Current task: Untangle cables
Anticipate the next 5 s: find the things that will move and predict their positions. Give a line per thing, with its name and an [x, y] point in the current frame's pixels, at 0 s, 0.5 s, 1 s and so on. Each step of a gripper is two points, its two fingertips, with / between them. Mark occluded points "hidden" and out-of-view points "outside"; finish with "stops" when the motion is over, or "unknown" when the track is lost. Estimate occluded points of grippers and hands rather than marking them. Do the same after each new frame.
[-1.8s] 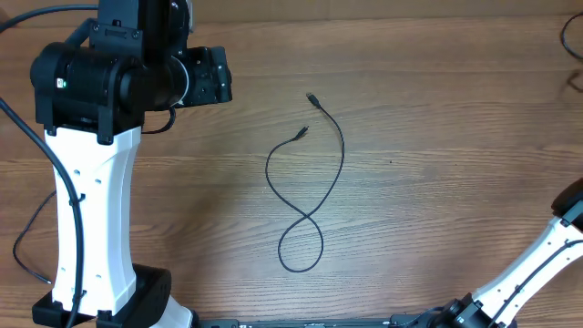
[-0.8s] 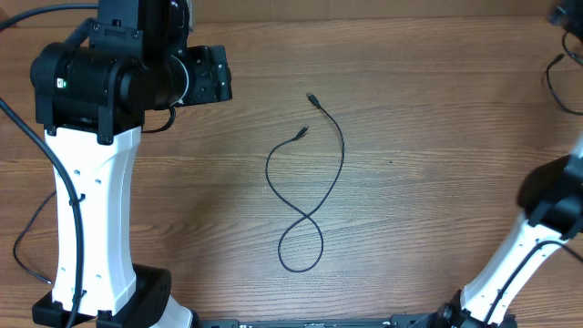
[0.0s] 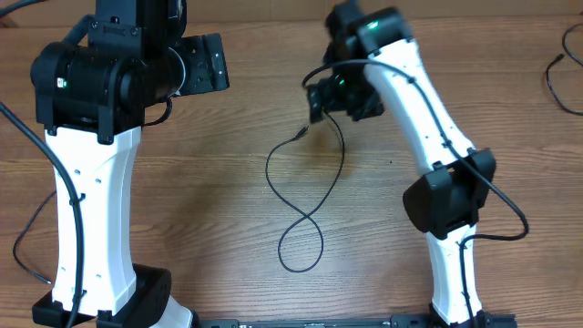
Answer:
thin looped black cable: [306, 186] [306, 186] [302, 184] [334, 139] [418, 73] [506, 100] [550, 151] [530, 178] [506, 167] [501, 162] [501, 162]
robot's left gripper: [170, 70]/[221, 62] [169, 84]/[219, 76] [170, 89]/[217, 81] [169, 92]/[217, 85] stops
robot's right gripper: [313, 121]/[353, 117] [320, 156]/[356, 149] [331, 134]/[331, 134] [367, 59]/[367, 59] outside outside outside outside [555, 79]/outside [486, 72]/[511, 100] [467, 129]/[503, 146]

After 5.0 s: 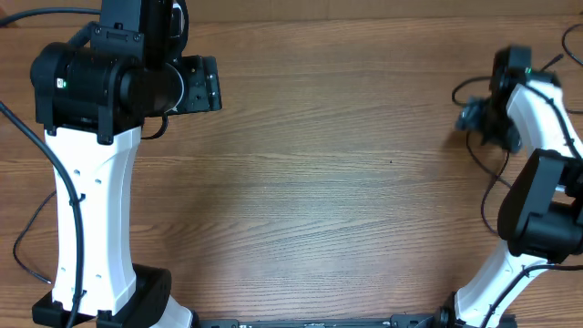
thin looped black cable: [501, 162] [503, 162] [539, 175] [550, 182] [550, 182] [552, 186] [554, 151] [580, 89] [565, 125] [556, 146] [556, 146]
robot's left gripper: [171, 93]/[215, 87] [171, 93]/[215, 88] [174, 111]/[213, 108] [170, 90]/[211, 86] [170, 84]/[211, 80] [169, 91]/[210, 88] [169, 94]/[209, 91] [169, 95]/[210, 90] [171, 93]/[211, 88] [169, 76]/[210, 70] [88, 120]/[127, 99]
robot's right gripper: [467, 129]/[503, 146] [476, 146]/[476, 146] [558, 158]/[558, 158] outside [549, 154]/[557, 182] [536, 190]/[536, 190] [575, 123]/[575, 123] outside outside [556, 44]/outside [363, 35]/[404, 35]

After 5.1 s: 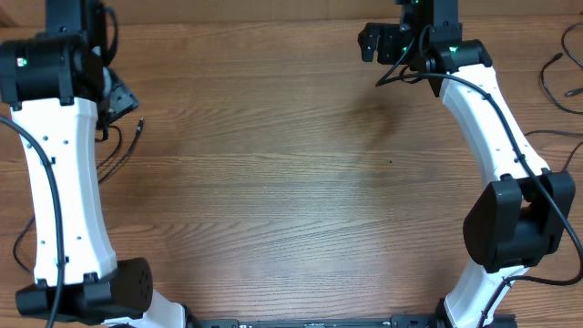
black cable with silver plug: [75, 195] [75, 195] [75, 195] [75, 195] [85, 187] [110, 168] [179, 105] [235, 67] [256, 64] [255, 58] [244, 60]
robot's left gripper: [74, 134]/[114, 108] [94, 183]/[131, 157] [67, 168]/[103, 152] [104, 139]/[138, 152] [122, 148]/[145, 158] [146, 151]/[147, 151] [196, 40]/[197, 40] [254, 11]/[254, 11] outside outside outside
robot's right gripper: [363, 38]/[405, 39] [379, 49]/[421, 54] [373, 63]/[414, 69] [369, 67]/[409, 73] [364, 70]/[404, 75] [364, 62]/[403, 67] [343, 67]/[378, 65] [291, 73]/[320, 45] [264, 86]/[290, 51] [254, 91]/[277, 55] [257, 74]/[257, 74]

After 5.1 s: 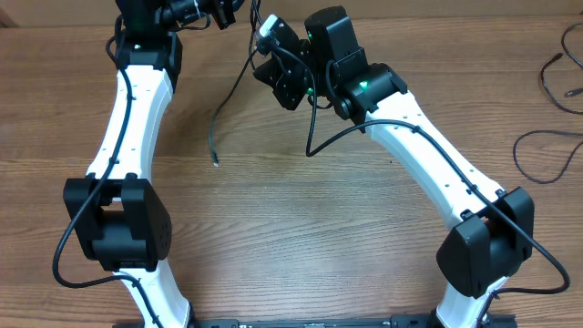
black cable with silver plug: [242, 60] [251, 56] [259, 57] [307, 56] [432, 51] [558, 51] hidden [563, 175] [552, 177] stops
robot's left gripper: outside outside outside outside outside [189, 3]/outside [193, 16]/[248, 12] [187, 23]/[242, 21] [187, 24]/[242, 22] [186, 31]/[241, 31] [186, 35]/[240, 35]
robot's right gripper: [258, 73]/[258, 73] [242, 59]/[271, 24] [254, 41]/[254, 41] [321, 29]/[321, 29] outside outside outside outside outside [576, 144]/[581, 157] [575, 142]/outside

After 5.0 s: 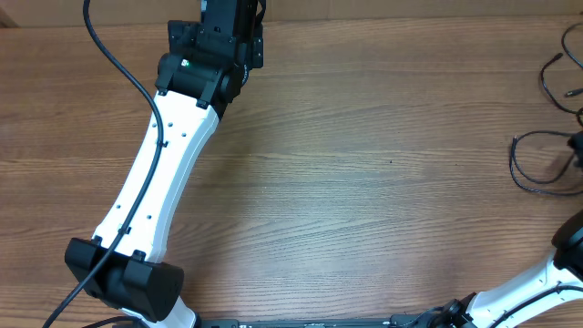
black cable with silver plug: [551, 177] [551, 177] [551, 177] [551, 177] [536, 148] [518, 113] [534, 138] hidden hidden [570, 179] [570, 179]
robot's left gripper: [186, 35]/[240, 35] [186, 35]/[240, 35] [186, 36]/[240, 36] [186, 37]/[240, 37] [186, 37]/[240, 37] [185, 39]/[239, 40] [185, 43]/[239, 44] [185, 44]/[239, 46] [184, 46]/[238, 47] [184, 48]/[238, 50] [188, 39]/[242, 42]
robot's right gripper: [577, 140]/outside outside outside outside [579, 157]/[579, 157] outside outside outside outside outside outside

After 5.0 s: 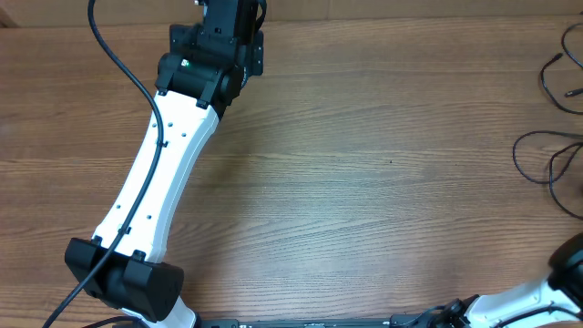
robot's left gripper: [188, 39]/[242, 42] outside outside [32, 35]/[119, 23] [8, 47]/[102, 32] [53, 39]/[134, 33] [57, 38]/[137, 32] [59, 39]/[138, 34] [110, 52]/[181, 61] [153, 85]/[211, 93] [160, 161]/[213, 166]
robot's right gripper: outside outside outside [563, 135]/outside [470, 177]/[531, 155] [435, 172]/[476, 166] [448, 182]/[486, 198] stops

